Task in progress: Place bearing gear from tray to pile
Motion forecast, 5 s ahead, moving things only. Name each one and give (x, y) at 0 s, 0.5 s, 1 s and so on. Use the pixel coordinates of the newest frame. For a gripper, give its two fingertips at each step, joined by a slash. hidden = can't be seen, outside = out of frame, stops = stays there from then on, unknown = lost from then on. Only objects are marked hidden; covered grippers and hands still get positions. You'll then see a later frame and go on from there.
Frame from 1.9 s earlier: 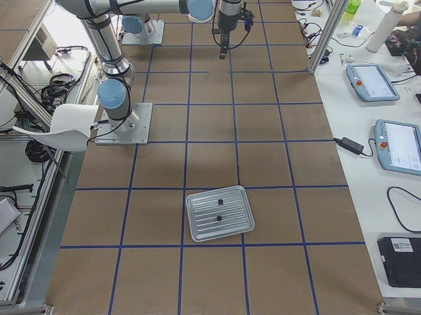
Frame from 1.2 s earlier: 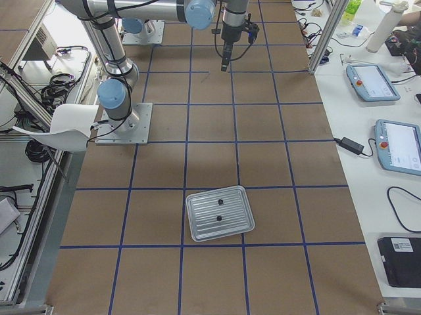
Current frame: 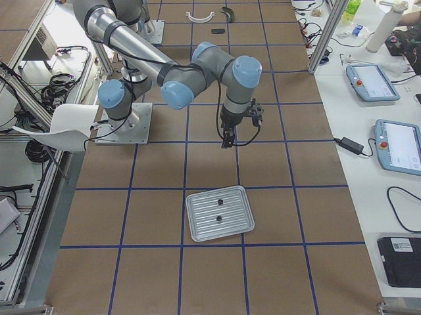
small black bearing gear: (220, 201) (220, 201) (220, 201) (220, 201) (220, 201) (220, 201) (220, 201) (220, 201) (220, 199) (226, 190) (238, 165)
robot's right gripper: (224, 134)/(225, 153) (227, 168)/(229, 189) (226, 181)/(228, 201) (226, 189)/(227, 207) (223, 192)/(225, 208) (221, 195)/(222, 209) (219, 195)/(220, 208) (218, 199)/(218, 205) (219, 199)/(219, 204) (224, 188)/(224, 193) (241, 161)/(242, 165)

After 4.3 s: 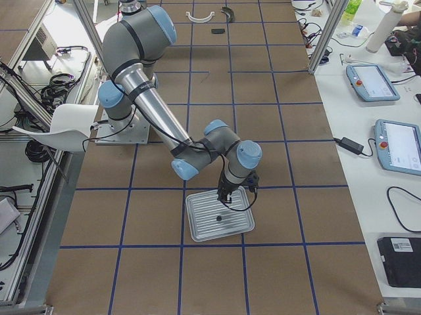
small black bearing gear: (220, 198) (233, 180) (246, 142) (248, 113) (240, 95) (233, 77) (229, 68) (230, 70) hidden hidden hidden
robot's left gripper: outside outside outside outside outside outside outside outside outside (225, 17)/(226, 25) (223, 38)/(225, 48)
robot's right gripper: (220, 194)/(220, 200) (233, 174)/(234, 179) (248, 139)/(249, 143) (249, 99)/(250, 102) (239, 75)/(239, 77) (231, 67)/(232, 70) (227, 64)/(228, 69) (234, 63)/(237, 73) (247, 86)/(249, 99) (244, 127)/(245, 143) (233, 167)/(234, 185)

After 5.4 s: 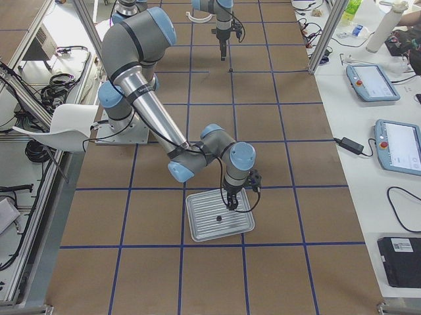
small black bearing gear: (230, 70) (230, 70) (230, 70) (230, 70) (231, 69) (231, 69) (236, 58) hidden hidden hidden hidden
small black bearing gear: (219, 218) hidden hidden hidden hidden (239, 199) (252, 156) (251, 119) (241, 92) (232, 69) (227, 67)
robot's left gripper: (222, 51)/(223, 61) (226, 61)/(227, 71) (229, 65)/(230, 74) (230, 66)/(231, 74) (232, 66)/(232, 72) (232, 68)/(233, 70) (237, 60)/(237, 62) (236, 35)/(236, 37) (227, 18)/(227, 20) (220, 18)/(220, 20) (219, 20)/(219, 23)
robot's right gripper: (226, 191)/(229, 209) (219, 205)/(221, 222) (215, 211)/(217, 226) (217, 217)/(217, 222) (219, 214)/(220, 219) (242, 183)/(244, 188) (254, 144)/(257, 148) (250, 113)/(252, 116) (240, 83)/(242, 86) (226, 67)/(228, 70) (223, 65)/(225, 68)

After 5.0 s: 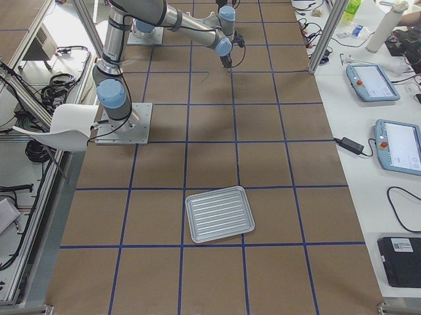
robot's left gripper: (219, 20)/(219, 23) (222, 15)/(221, 23) (225, 19)/(225, 26) (225, 35)/(226, 43) (223, 54)/(224, 63) (227, 63)/(228, 73) (228, 64)/(228, 72) (228, 67)/(228, 70) (230, 63)/(230, 66) (232, 46)/(232, 48) (226, 28)/(225, 31)
robot's right gripper: (223, 65)/(225, 68) (225, 59)/(230, 68) (237, 68)/(241, 79) (232, 74)/(233, 87) (222, 59)/(222, 73) (224, 55)/(223, 69) stops

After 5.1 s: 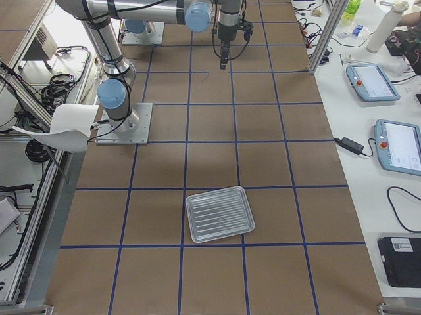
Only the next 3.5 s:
robot's left gripper: (224, 26)/(224, 28) (218, 19)/(217, 21) (211, 16)/(211, 18) (208, 21)/(208, 23) (209, 23)/(209, 26) (211, 15)/(210, 23) (217, 4)/(218, 11) outside
robot's right gripper: (223, 56)/(222, 68) (223, 56)/(222, 68) (222, 56)/(221, 68) (222, 56)/(221, 69) (221, 56)/(221, 69) (221, 56)/(221, 69) (222, 55)/(221, 67) (221, 46)/(220, 60)

